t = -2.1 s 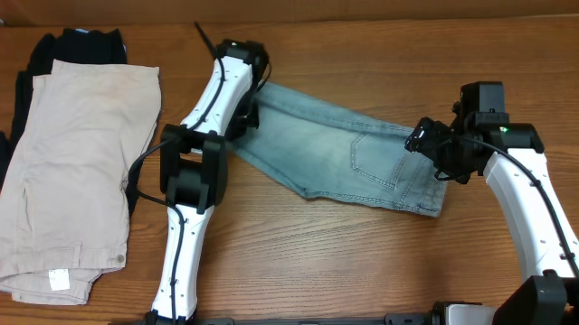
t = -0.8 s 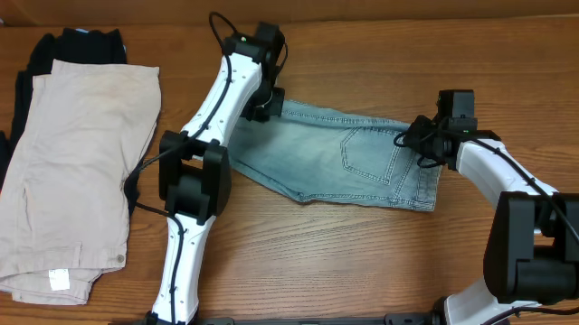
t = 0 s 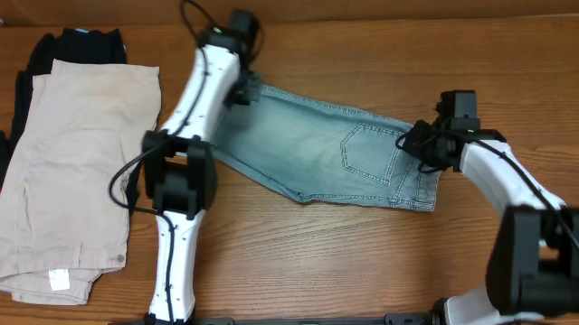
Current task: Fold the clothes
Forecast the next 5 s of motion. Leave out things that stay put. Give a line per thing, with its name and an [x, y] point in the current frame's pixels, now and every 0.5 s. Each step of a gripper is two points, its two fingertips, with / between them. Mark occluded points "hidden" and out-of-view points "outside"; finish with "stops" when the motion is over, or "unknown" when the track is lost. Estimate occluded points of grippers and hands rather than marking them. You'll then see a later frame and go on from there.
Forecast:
light blue denim shorts: [322, 149] [320, 148] [320, 148] [320, 148] [332, 150] [355, 153] [367, 152] [358, 128] [359, 132] [354, 136] [325, 147]
robot's left gripper: [231, 101]/[238, 101] [231, 105]/[231, 105] [236, 128]/[237, 128] [235, 130]/[235, 130] [234, 130]/[235, 130] [255, 140]/[255, 140] [301, 148]/[301, 148] [283, 151]/[284, 151] [276, 137]/[277, 137] [280, 145]/[280, 145] [280, 145]/[280, 145]
robot's right gripper: [407, 144]/[417, 150] [414, 162]/[446, 186] [422, 160]/[449, 181] [415, 180]/[440, 200] [415, 183]/[422, 190] [464, 170]/[465, 172] [445, 131]/[447, 132] [433, 89]/[434, 90] [443, 101]/[444, 102] [431, 96]/[432, 96] [326, 111]/[327, 111]

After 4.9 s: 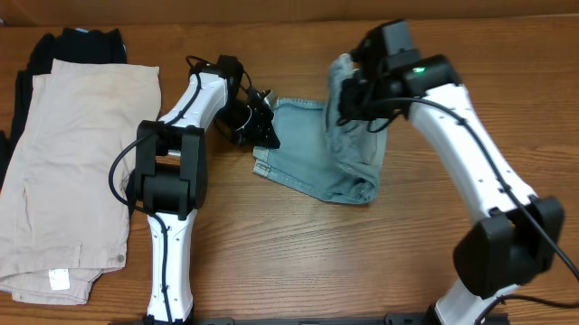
light blue denim shorts: [327, 144] [315, 153] [308, 153] [302, 151] [309, 149] [327, 146] [327, 146] [343, 137] [378, 125] [384, 126] [412, 111]
robot's left gripper: [280, 145]/[280, 145] [280, 146]/[280, 146] [210, 139]/[236, 127] [192, 109]/[226, 96] [192, 106]/[226, 93] [203, 90]/[237, 81] [204, 93]/[238, 84] [204, 94]/[238, 84] [204, 91]/[238, 80] [202, 95]/[237, 84] [201, 95]/[236, 84]
robot's right gripper: [341, 110]/[342, 110] [287, 121]/[300, 122] [308, 101]/[342, 110] [322, 161]/[335, 163] [354, 178]/[366, 182] [405, 132]/[418, 140] [372, 161]/[398, 173] [397, 161]/[398, 162] [434, 113]/[448, 133] [370, 169]/[395, 187] [371, 165]/[382, 173]

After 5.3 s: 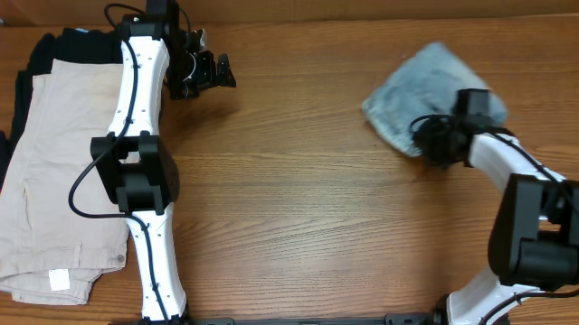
light blue denim shorts: [432, 99] [442, 81] [451, 62] [457, 51] [457, 51] [457, 49] [457, 46] [457, 47] stops
robot's left gripper: [201, 94]/[236, 84] [201, 90]/[236, 80] [197, 86]/[232, 77] [197, 85]/[232, 76] [197, 86]/[232, 77] [195, 82]/[230, 74] [195, 81]/[231, 73] [198, 81]/[234, 73] stops
robot's right gripper: [420, 141]/[422, 143] [436, 111]/[438, 113] [427, 81]/[430, 84] [412, 71]/[436, 93] [461, 60]/[466, 63] [463, 77]/[468, 80] [462, 74]/[466, 78] [464, 88]/[465, 89] [485, 55]/[514, 82] [475, 61]/[521, 79] [478, 94]/[529, 113]

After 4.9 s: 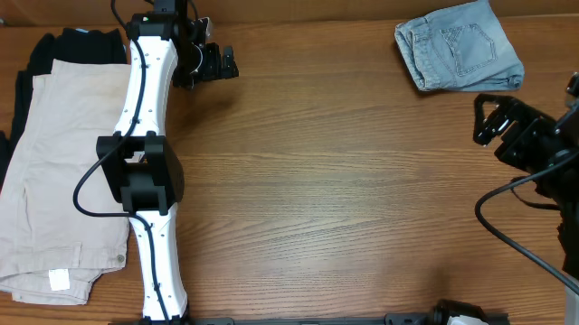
robot's left gripper: [201, 80]/[237, 73] [201, 80]/[237, 73] [201, 80]/[237, 73] [201, 80]/[237, 73] [201, 80]/[237, 73] [202, 78]/[239, 71] [154, 105]/[200, 102] [155, 177]/[201, 177] [153, 190]/[202, 191] stops
robot's right gripper: [474, 97]/[521, 119] [435, 143]/[487, 143] [420, 179]/[467, 179] [417, 182]/[463, 182] stops

